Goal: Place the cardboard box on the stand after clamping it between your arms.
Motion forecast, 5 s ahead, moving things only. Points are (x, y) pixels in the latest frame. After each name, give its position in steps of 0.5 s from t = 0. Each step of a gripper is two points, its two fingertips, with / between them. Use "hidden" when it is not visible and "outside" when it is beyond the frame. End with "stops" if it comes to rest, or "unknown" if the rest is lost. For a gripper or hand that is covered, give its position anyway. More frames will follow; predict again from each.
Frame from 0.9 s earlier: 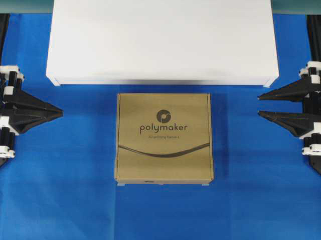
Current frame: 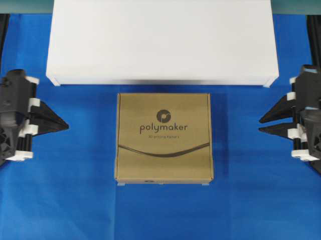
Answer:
brown cardboard box: (164, 139) (164, 139) (164, 139) (164, 139) (164, 139) (163, 138) (167, 135) (170, 121) (170, 115) (169, 96) (170, 61)
robot's left gripper: (71, 124)/(70, 128) (78, 114)/(76, 146) (90, 117)/(89, 150) (104, 121)/(104, 152) (119, 123)/(118, 153) (127, 123)/(125, 153) (131, 122)/(129, 152) (130, 100)/(129, 136) (130, 93)/(130, 129) (128, 76)/(130, 111) (133, 43)/(136, 77)
robot's right gripper: (258, 128)/(258, 125) (257, 149)/(257, 116) (247, 148)/(249, 116) (223, 151)/(225, 120) (207, 152)/(207, 122) (200, 151)/(200, 121) (201, 150)/(202, 120) (212, 137)/(213, 102) (214, 132)/(215, 97) (209, 119)/(212, 85) (206, 80)/(208, 48)

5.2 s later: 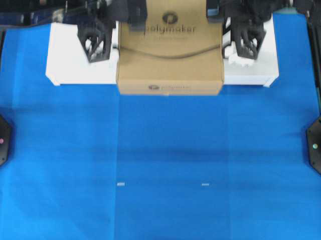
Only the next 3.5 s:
brown cardboard box: (171, 45) (172, 25) (168, 25) (164, 30) (166, 31) (167, 34) stops
robot's left gripper: (134, 24)/(138, 58) outside/(144, 30) outside/(141, 25) (122, 9)/(130, 39) (120, 5)/(127, 36) (94, 4)/(102, 35) (100, 13)/(108, 51) (91, 33)/(100, 73)
robot's right gripper: (204, 62)/(206, 30) (203, 38)/(205, 9) (200, 40)/(201, 13) (200, 39)/(203, 12) (209, 43)/(213, 17) (225, 34)/(232, 7) (237, 34)/(248, 5) (253, 49)/(265, 17)

